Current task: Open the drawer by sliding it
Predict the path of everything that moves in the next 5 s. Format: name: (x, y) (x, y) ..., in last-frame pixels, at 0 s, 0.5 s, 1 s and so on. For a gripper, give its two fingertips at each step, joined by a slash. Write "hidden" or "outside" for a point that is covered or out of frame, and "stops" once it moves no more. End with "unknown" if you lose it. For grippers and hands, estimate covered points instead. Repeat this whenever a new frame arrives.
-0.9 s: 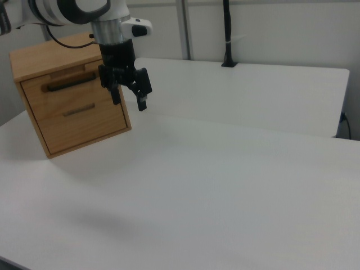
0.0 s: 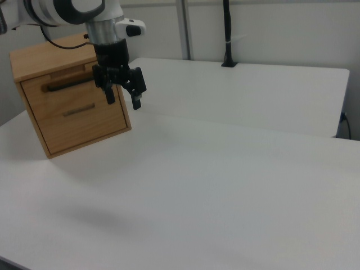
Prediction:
gripper: (137, 108)/(113, 103) (137, 109)/(113, 104) (135, 111)/(111, 105) (135, 110)/(111, 105) (135, 111)/(111, 105) (118, 112)/(95, 104) (99, 103)/(86, 89) (77, 92)/(68, 79) (78, 94)/(74, 86) (79, 89)/(75, 81) (79, 87)/(74, 77)

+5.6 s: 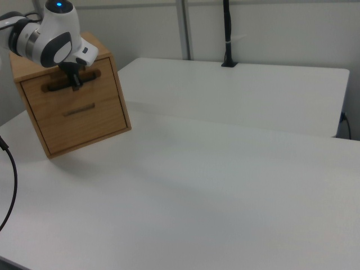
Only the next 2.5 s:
wooden drawer with black handle: (71, 89) (74, 94) (77, 99) (82, 105) (87, 111) (90, 115)
gripper: (76, 90)/(73, 84) (76, 88)/(74, 85) (82, 97)/(80, 94) (99, 111)/(97, 107) (104, 120)/(101, 116) (111, 103)/(91, 83)

